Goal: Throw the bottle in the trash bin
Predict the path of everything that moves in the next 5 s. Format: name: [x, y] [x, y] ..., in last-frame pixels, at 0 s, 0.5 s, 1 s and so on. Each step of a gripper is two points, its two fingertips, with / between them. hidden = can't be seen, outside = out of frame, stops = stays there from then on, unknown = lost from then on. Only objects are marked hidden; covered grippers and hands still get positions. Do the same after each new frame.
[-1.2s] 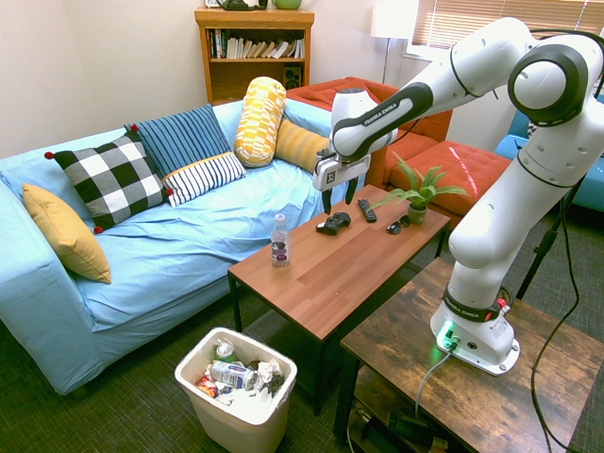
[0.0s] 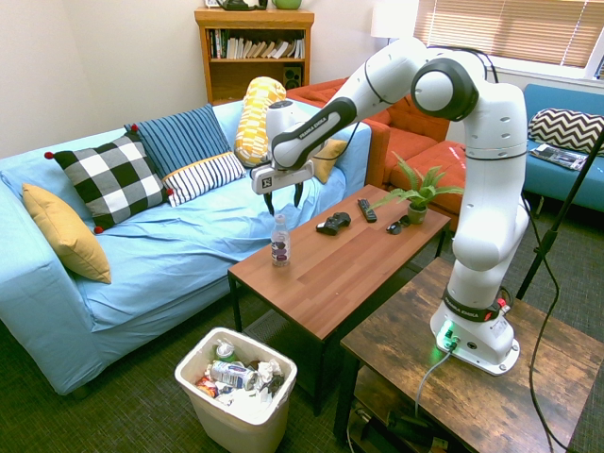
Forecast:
clear plastic water bottle: [280, 242] [280, 242] [280, 242] [280, 242] [280, 242] [261, 239] [241, 237] [230, 276] [234, 307] [236, 317] [231, 325]
robot gripper: [273, 215]/[296, 207] [271, 221]/[294, 213] [270, 228]/[292, 219] [270, 230]/[290, 223] [272, 229]/[287, 224] [254, 227]/[267, 221] [236, 224]/[248, 219] [224, 266]/[235, 258] [227, 299]/[238, 289] [229, 310]/[239, 299] [226, 313]/[240, 298]

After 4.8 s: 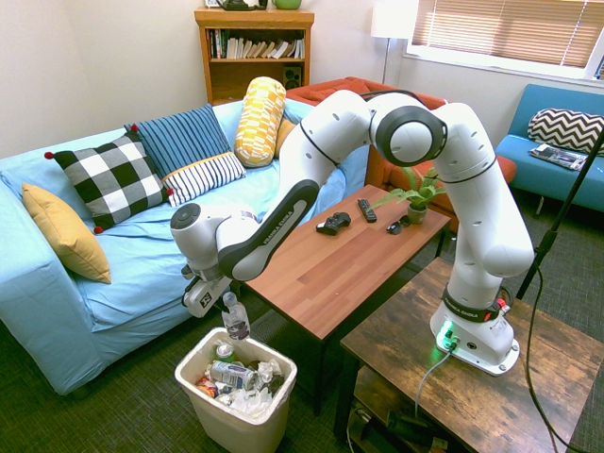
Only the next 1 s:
clear plastic water bottle: [235, 318] [225, 335] [222, 340]

